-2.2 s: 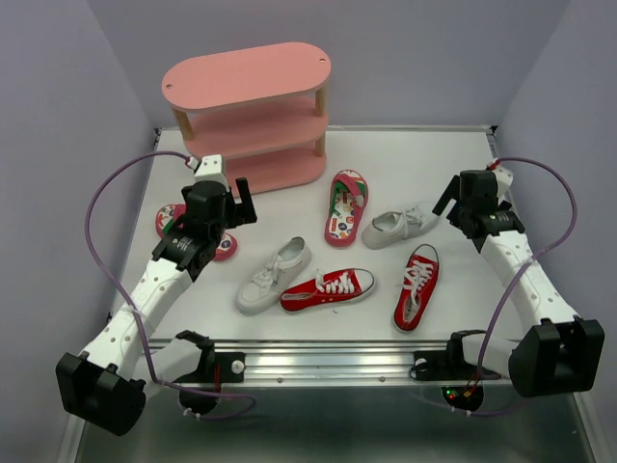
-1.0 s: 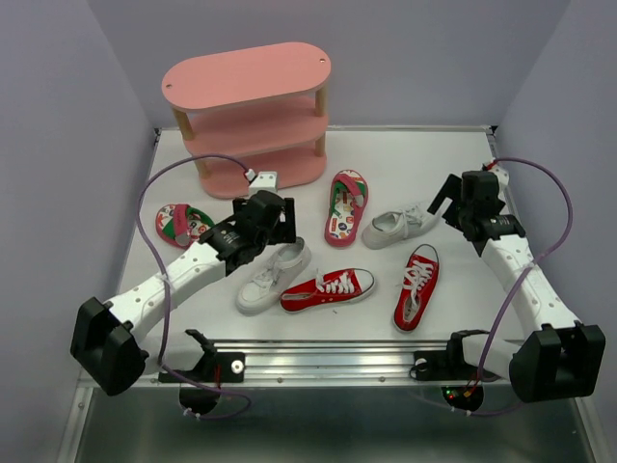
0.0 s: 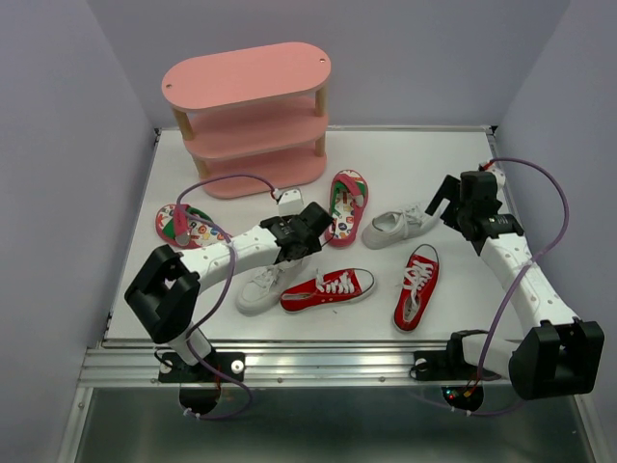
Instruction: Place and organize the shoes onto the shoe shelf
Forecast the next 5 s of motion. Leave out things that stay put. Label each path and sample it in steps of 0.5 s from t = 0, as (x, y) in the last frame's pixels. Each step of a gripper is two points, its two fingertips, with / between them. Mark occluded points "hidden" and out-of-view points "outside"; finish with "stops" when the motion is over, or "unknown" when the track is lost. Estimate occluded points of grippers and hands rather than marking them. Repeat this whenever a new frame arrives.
white sneaker: (274, 276) (274, 273) (270, 238) (273, 252) (275, 254) (275, 254) (275, 254) (278, 249) (284, 239) stops
robot's left gripper: (294, 248)/(310, 244) (303, 240)/(303, 240) (307, 219)/(307, 219) (307, 242)/(319, 252) (306, 228)/(325, 237) (297, 234)/(320, 225) (292, 239)/(309, 230) (303, 233)/(303, 233) (308, 243)/(308, 243) (297, 249)/(312, 254) (299, 250)/(306, 252)

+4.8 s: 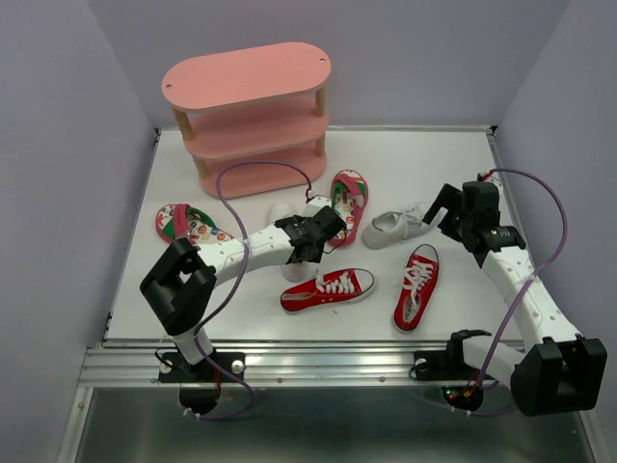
white sneaker: (288, 241) (288, 241) (283, 210) (261, 183) (250, 147) (249, 140) (242, 130) (238, 124) stops
robot's left gripper: (296, 249)/(310, 252) (301, 251)/(301, 251) (295, 224)/(295, 224) (274, 197)/(274, 197) (265, 157)/(265, 157) (264, 149)/(264, 149) (254, 137)/(254, 137) (246, 129)/(246, 129) (243, 128)/(256, 133) (235, 130)/(256, 137) (235, 143)/(260, 149)

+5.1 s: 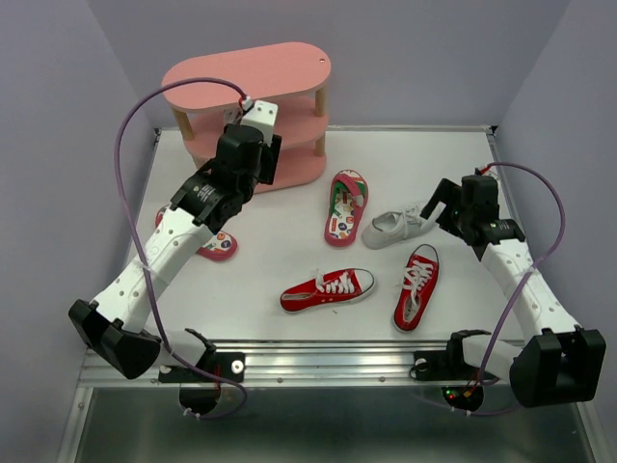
pink patterned flip-flop: (196, 231) (196, 231) (196, 231) (196, 231) (195, 232) (193, 235) (186, 199) (174, 145) (172, 87) (186, 78) (201, 69)
robot's left gripper: (242, 153)/(266, 159) (222, 221)/(247, 218) (186, 225)/(200, 214) (192, 224)/(207, 209) (195, 229)/(209, 214) (201, 221)/(201, 221) (181, 223)/(181, 223) (153, 163)/(153, 163) (184, 74)/(184, 74) (213, 55)/(213, 55) (224, 55)/(224, 55)

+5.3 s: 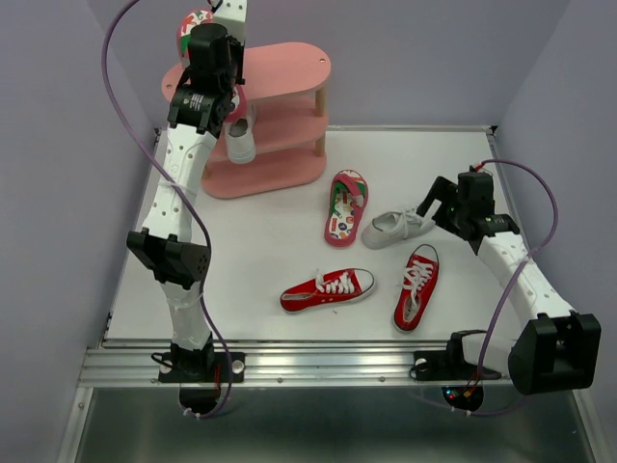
pink patterned flip-flop: (346, 207) (346, 207) (346, 207) (346, 207) (346, 207) (346, 207) (346, 207) (347, 208) (345, 202) (348, 171) (315, 90)
robot's left gripper: (226, 57)/(226, 57) (214, 49)/(238, 54) (199, 38)/(229, 40) (243, 114)/(273, 117) (319, 200)/(343, 208) (320, 202)/(343, 208) (328, 204)/(341, 208) (338, 197)/(338, 197) (340, 194)/(340, 194) (344, 155)/(344, 155) (307, 68)/(307, 68)
robot's right gripper: (419, 208)/(448, 223) (420, 208)/(448, 223) (415, 204)/(445, 218) (394, 201)/(425, 211) (415, 197)/(447, 210) (422, 197)/(454, 212) (422, 199)/(454, 214) (419, 201)/(451, 215) stops

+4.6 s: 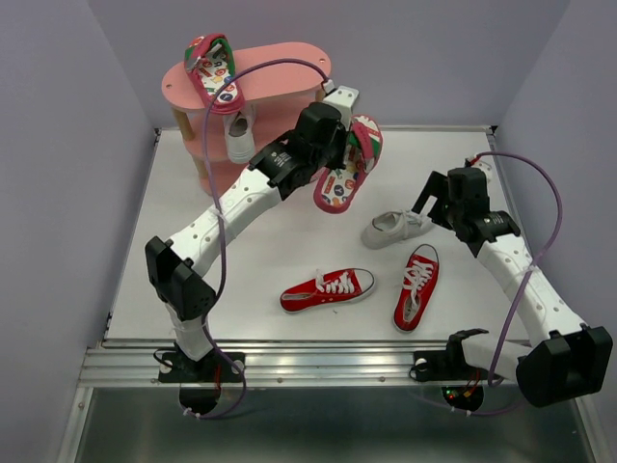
pink patterned flip-flop: (349, 163) (307, 71) (275, 53) (269, 56) (267, 62) stops
white sneaker: (401, 225) (401, 225) (401, 225) (401, 225) (401, 225) (401, 225) (401, 225) (401, 225) (401, 227) (395, 229) (355, 200)
robot's left gripper: (343, 149)/(343, 149) (290, 58)/(290, 58) (256, 41)/(256, 41) (257, 49)/(257, 49) (248, 53)/(254, 47) (251, 26)/(270, 15) (312, 92)/(335, 95) (370, 204)/(387, 214) (368, 215)/(383, 225) (367, 222)/(367, 222) (319, 203)/(319, 203)
robot's right gripper: (417, 203)/(448, 218) (417, 203)/(448, 217) (416, 203)/(447, 217) (415, 203)/(446, 217) (416, 202)/(447, 217) (416, 203)/(447, 218) (430, 206)/(462, 222) (443, 223)/(476, 241) (446, 220)/(480, 238) (445, 220)/(478, 238) (433, 222)/(466, 239)

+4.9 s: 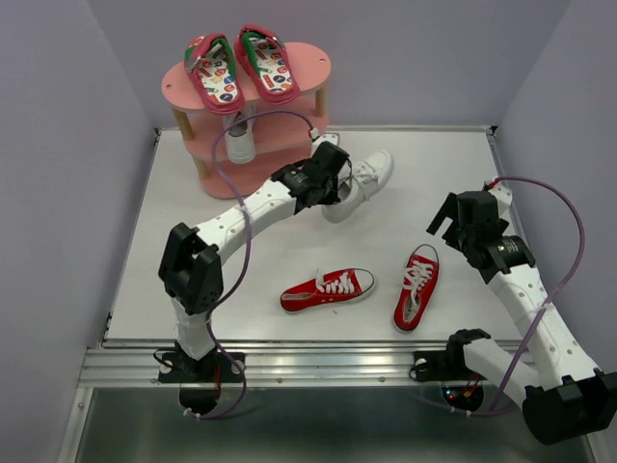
white sneaker: (358, 186) (347, 236) (347, 236) (347, 236) (334, 182) (312, 159) (293, 147) (285, 133) (281, 124) (279, 121) (278, 119)
robot's left gripper: (331, 197)/(331, 197) (319, 241)/(333, 239) (316, 227)/(341, 230) (326, 239)/(327, 239) (319, 199)/(319, 199) (290, 171)/(290, 171) (269, 162)/(269, 162) (273, 145)/(273, 145) (267, 137)/(267, 137) (267, 134)/(267, 134) (263, 129)/(272, 124)
robot's right gripper: (436, 223)/(469, 240) (430, 222)/(462, 238) (427, 220)/(458, 236) (425, 222)/(457, 238) (414, 227)/(444, 242) (405, 232)/(435, 246) (405, 227)/(434, 241) (405, 228)/(435, 242) (407, 228)/(437, 241) stops

